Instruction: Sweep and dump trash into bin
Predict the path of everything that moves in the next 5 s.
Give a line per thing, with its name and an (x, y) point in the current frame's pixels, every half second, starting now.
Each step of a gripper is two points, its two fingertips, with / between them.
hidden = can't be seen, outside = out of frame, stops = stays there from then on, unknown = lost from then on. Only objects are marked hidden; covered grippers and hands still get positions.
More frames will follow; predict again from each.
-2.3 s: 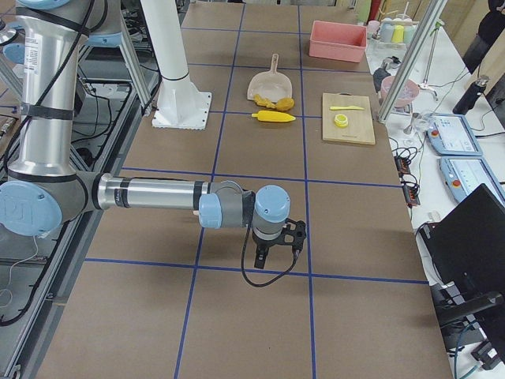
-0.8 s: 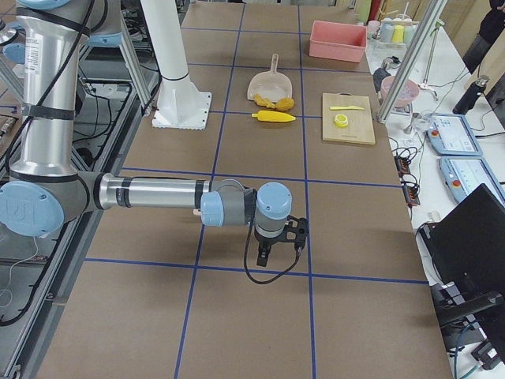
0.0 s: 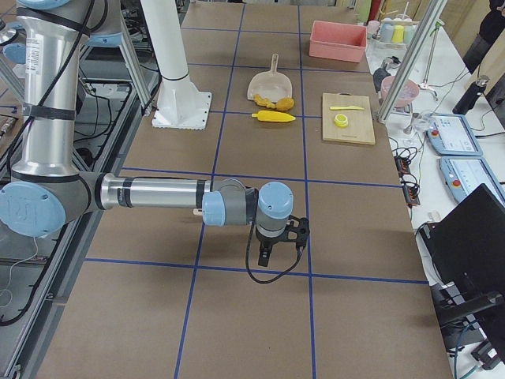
robot's left gripper: outside/(275, 2) outside/(276, 2) outside/(275, 2) outside/(275, 2) outside/(276, 1) outside/(274, 0) outside outside/(273, 0) outside/(276, 3) (281, 15)/(272, 20) (268, 33)/(255, 35)
robot's right gripper: (269, 233)/(264, 259) (272, 232)/(267, 258) (274, 224)/(271, 250) (269, 210)/(268, 235) (248, 199)/(248, 222) (237, 193)/(236, 215) (225, 194)/(224, 215) (217, 200)/(217, 220) (214, 206)/(213, 226) (213, 206)/(213, 225) (212, 214)/(212, 221)

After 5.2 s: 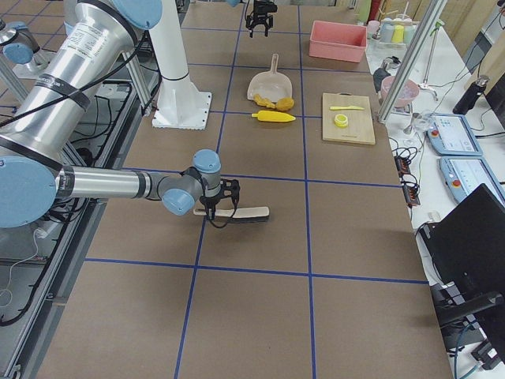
beige hand brush with black bristles: (234, 214) (259, 194) (285, 173) (295, 148) (293, 127) (278, 124) (263, 120) (266, 119) (268, 118) (264, 111) (262, 104)
yellow toy corn cob: (274, 117) (274, 117) (274, 117) (274, 117) (274, 117) (274, 117) (274, 117) (274, 116) (274, 114) (272, 108) (271, 103)
robot's left gripper: (265, 38)/(251, 38) (278, 45)/(262, 46) (285, 49)/(269, 50) (283, 49)/(268, 50) (278, 54)/(263, 55) (276, 57)/(261, 57) (279, 59)/(264, 60) (280, 61)/(265, 62) (279, 63)/(263, 64) stops
robot's right gripper: (212, 212)/(212, 218) (224, 194)/(223, 200) (259, 175)/(260, 180) (277, 145)/(279, 150) (274, 128)/(275, 132) (261, 120)/(261, 124) (243, 118)/(242, 122) (242, 120)/(242, 124) (249, 116)/(249, 120) (249, 109)/(248, 113) (241, 104)/(240, 107)

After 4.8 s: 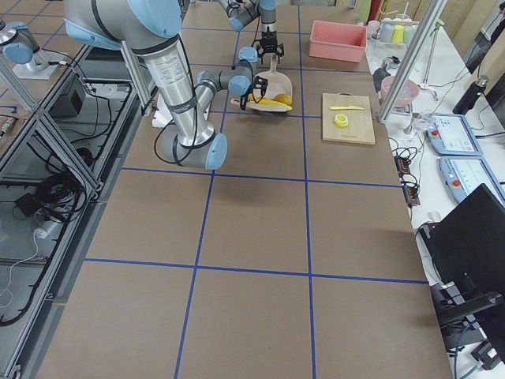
beige hand brush with black bristles: (262, 107) (263, 101) (263, 95) (264, 90) (264, 87) (263, 89) (261, 90) (259, 93) (261, 96) (264, 100) (261, 121)
beige dustpan: (270, 83) (270, 83) (270, 83) (270, 83) (271, 82) (271, 82) (271, 82) (271, 82) (273, 82) (276, 81) (280, 79)
yellow toy corn cob: (271, 104) (271, 100) (270, 95) (270, 91) (270, 89) (270, 89) (271, 89) (271, 89) (274, 89) (278, 91) (282, 88)
tan toy ginger root: (264, 99) (265, 94) (267, 88) (267, 83) (267, 81) (267, 82) (267, 82) (267, 82) (269, 82) (272, 83) (275, 80)
orange-brown toy potato: (283, 99) (283, 94) (282, 89) (282, 84) (281, 82) (281, 82) (281, 83) (281, 83) (283, 83) (285, 84) (289, 80)
robot's left gripper: (278, 64)/(262, 65) (278, 66)/(263, 66) (278, 66)/(263, 66) (275, 66)/(260, 65) (278, 65)/(263, 64) (280, 65)/(266, 64) (280, 65)/(267, 64) (280, 65)/(268, 64) (278, 65)/(270, 65) stops
robot's right gripper: (243, 106)/(243, 109) (241, 100)/(240, 103) (242, 92)/(241, 96) (243, 84)/(242, 88) (244, 82)/(243, 86) (244, 82)/(244, 86) (242, 85)/(241, 89) (240, 88)/(239, 92) (241, 92)/(240, 96) (243, 100)/(243, 104) (243, 120)/(243, 124)

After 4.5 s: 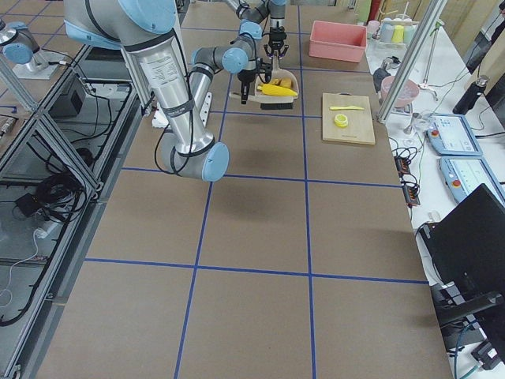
beige hand brush with black bristles: (264, 100) (261, 122) (258, 144) (259, 167) (260, 189) (261, 192) (264, 188) (268, 184) (270, 181) (270, 179) (270, 176)
beige dustpan: (276, 81) (280, 79) (284, 76) (296, 57) (310, 32) (314, 9) (319, 10) (324, 12) (326, 16) (328, 9) (328, 6)
yellow toy corn cob: (278, 91) (282, 87) (286, 84) (299, 64) (314, 38) (320, 14) (326, 18) (333, 25) (342, 45) hidden hidden
tan toy ginger root: (272, 83) (275, 80) (278, 77) (289, 58) (302, 34) (307, 12) (314, 15) (321, 20) (326, 31) hidden hidden
orange-brown toy potato: (286, 84) (289, 80) (293, 77) (303, 56) (315, 29) (316, 6) (322, 8) (329, 13) (335, 25) hidden hidden
robot's left gripper: (277, 65)/(272, 64) (279, 63)/(273, 63) (280, 61)/(275, 61) (289, 49)/(283, 50) (296, 19)/(291, 21) outside outside outside outside/(306, 3) outside outside
robot's right gripper: (243, 101)/(243, 105) (243, 122)/(243, 126) (235, 145)/(236, 150) (234, 171)/(234, 175) (237, 188)/(237, 193) (239, 190)/(239, 195) (241, 189)/(241, 194) (247, 181)/(246, 186) (247, 179)/(247, 184) (248, 176)/(247, 181) (248, 173)/(247, 177)

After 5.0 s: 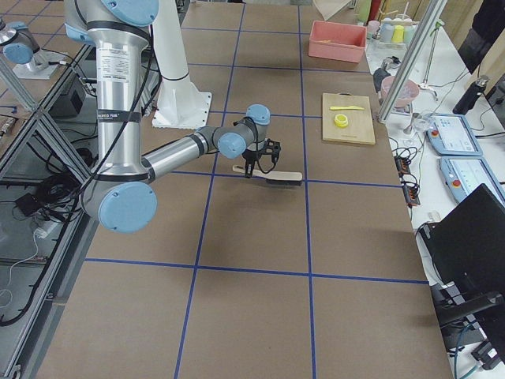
beige dustpan: (331, 3) (308, 30) (285, 58) (266, 81) (267, 84) (268, 86) stops
robot's left gripper: outside (311, 11)/(306, 12) (290, 49)/(284, 49) (275, 63)/(269, 63) (275, 65)/(269, 65) (275, 68)/(269, 68) (276, 69)/(268, 68) (281, 64)/(264, 63) (287, 47)/(273, 49) (288, 19)/(281, 25) outside/(285, 7)
robot's right gripper: (248, 173)/(247, 178) (245, 173)/(245, 177) (241, 172)/(241, 178) (241, 164)/(239, 180) (253, 159)/(251, 176) (275, 169)/(276, 188) (290, 191)/(290, 212) (294, 206)/(290, 228) (294, 212)/(290, 234) (292, 216)/(290, 240) (292, 224)/(290, 250)

